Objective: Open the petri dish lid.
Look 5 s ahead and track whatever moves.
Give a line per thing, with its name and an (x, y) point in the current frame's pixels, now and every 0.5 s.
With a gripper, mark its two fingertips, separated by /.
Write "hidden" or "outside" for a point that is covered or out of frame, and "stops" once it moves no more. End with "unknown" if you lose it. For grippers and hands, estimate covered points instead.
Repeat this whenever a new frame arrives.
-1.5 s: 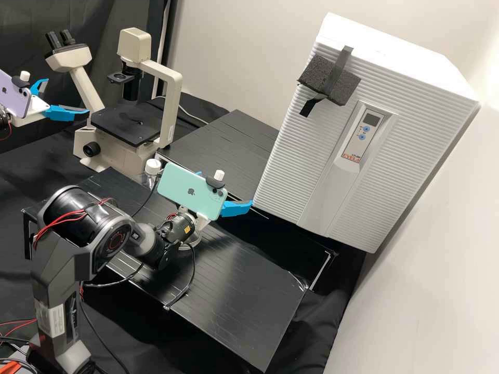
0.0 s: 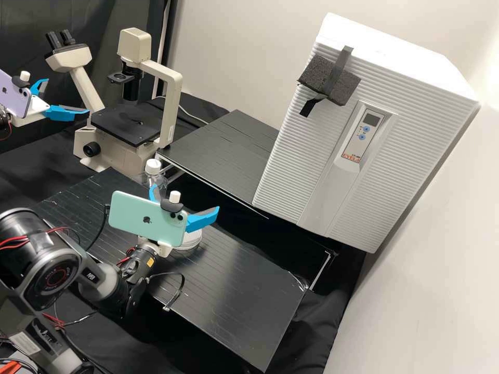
clear petri dish lid: (180, 232) (180, 232) (180, 232) (180, 232) (180, 232) (180, 232) (180, 232) (180, 232) (180, 231) (193, 233) (209, 236)
robot's right gripper: (215, 213)/(156, 191) (215, 228)/(156, 206) (214, 231)/(155, 209) (217, 233)/(158, 210) (217, 233)/(158, 211) (216, 232)/(156, 211) (211, 232)/(161, 215) (211, 232)/(161, 215) (210, 232)/(160, 214) (209, 228)/(158, 210) (231, 236)/(183, 209)

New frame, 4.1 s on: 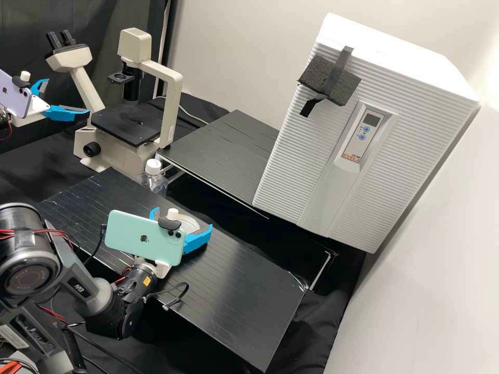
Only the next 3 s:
clear petri dish lid: (180, 231) (196, 233) (213, 236) (225, 245) (233, 255) (230, 259) (231, 261)
robot's right gripper: (210, 231)/(159, 214) (210, 228)/(159, 209) (239, 243)/(193, 213) (250, 260)/(208, 225) (261, 268)/(220, 232) (256, 270)/(214, 238) (259, 276)/(211, 238)

